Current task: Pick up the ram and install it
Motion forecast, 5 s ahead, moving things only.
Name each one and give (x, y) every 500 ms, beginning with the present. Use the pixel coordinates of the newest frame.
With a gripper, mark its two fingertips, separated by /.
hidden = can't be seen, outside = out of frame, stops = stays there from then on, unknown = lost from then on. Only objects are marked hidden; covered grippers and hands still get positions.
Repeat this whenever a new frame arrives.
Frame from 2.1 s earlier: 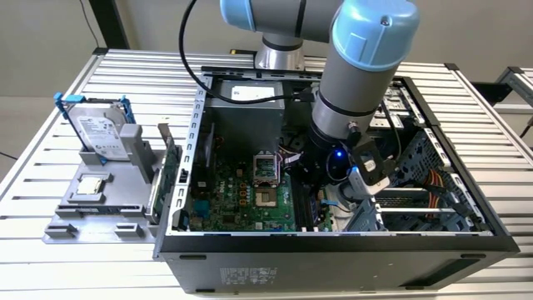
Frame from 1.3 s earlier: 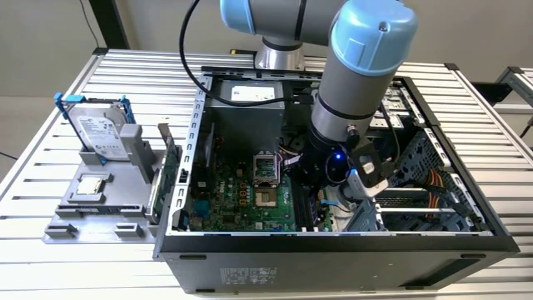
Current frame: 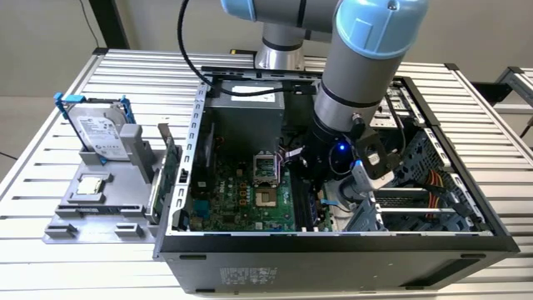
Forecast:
gripper: (338, 184)/(291, 183) (340, 178)/(293, 177) (341, 177)/(293, 176) (316, 181)/(316, 181) stops

